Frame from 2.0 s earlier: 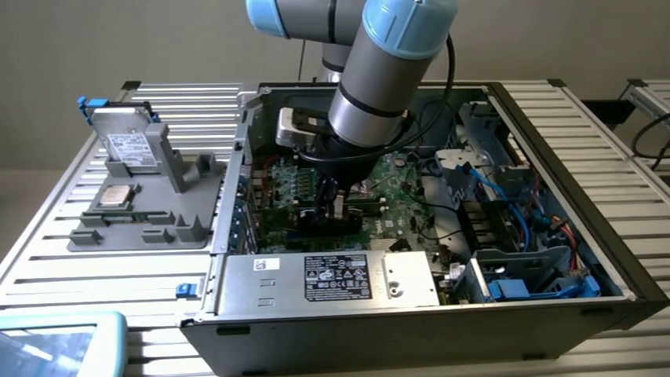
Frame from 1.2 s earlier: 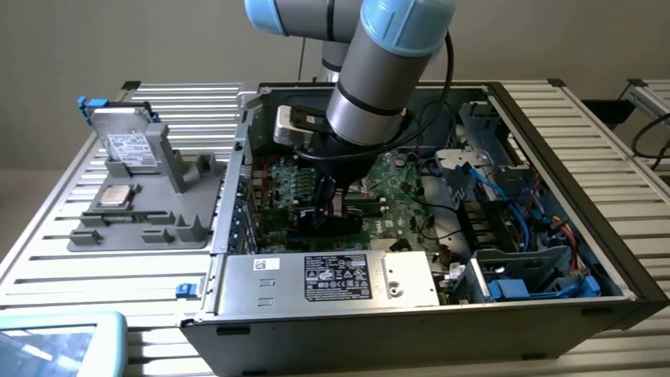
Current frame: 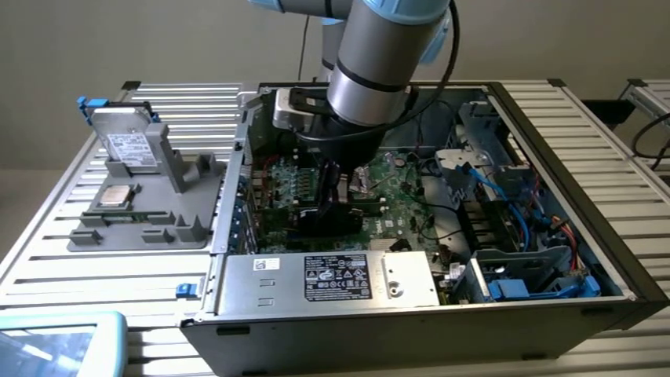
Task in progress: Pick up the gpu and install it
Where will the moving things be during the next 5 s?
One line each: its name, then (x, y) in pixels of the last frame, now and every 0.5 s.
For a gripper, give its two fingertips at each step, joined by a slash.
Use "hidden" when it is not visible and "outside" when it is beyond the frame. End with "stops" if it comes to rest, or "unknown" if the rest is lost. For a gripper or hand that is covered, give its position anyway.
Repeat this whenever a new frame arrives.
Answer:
gripper: (320, 202)/(321, 222) (320, 191)/(321, 211) (320, 180)/(321, 200) (317, 173)/(317, 194) (317, 173)/(318, 194) (317, 173)/(318, 194) (317, 178)/(318, 191) (318, 184)/(318, 185) (324, 186)/(325, 186) (319, 188)/(319, 189) (304, 192)/(304, 193)

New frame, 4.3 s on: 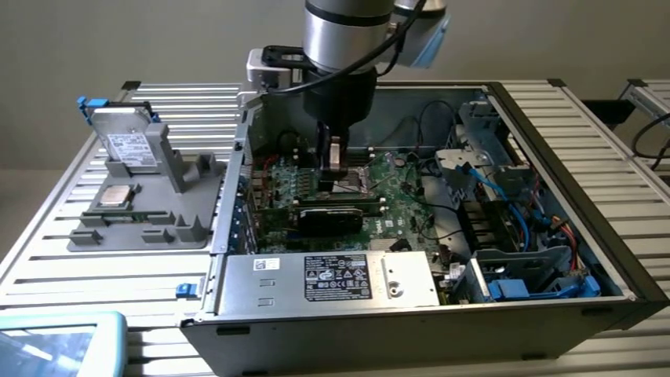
gripper: (323, 187)/(323, 187) (309, 191)/(309, 191) (298, 195)/(298, 195) (297, 196)/(297, 196) (298, 195)/(298, 195) (299, 198)/(299, 199) (299, 204)/(299, 205) (299, 207)/(299, 208) (298, 208)/(298, 209) (298, 209)/(298, 210) (310, 202)/(310, 202)

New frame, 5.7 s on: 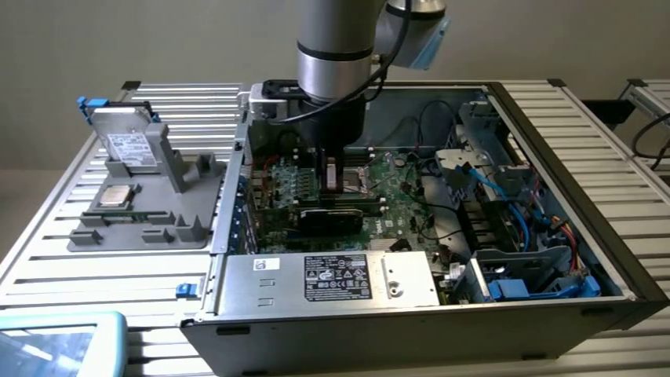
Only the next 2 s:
gripper: (325, 205)/(325, 205) (325, 209)/(325, 209) (324, 205)/(324, 205) (318, 196)/(318, 196) (316, 194)/(316, 195)

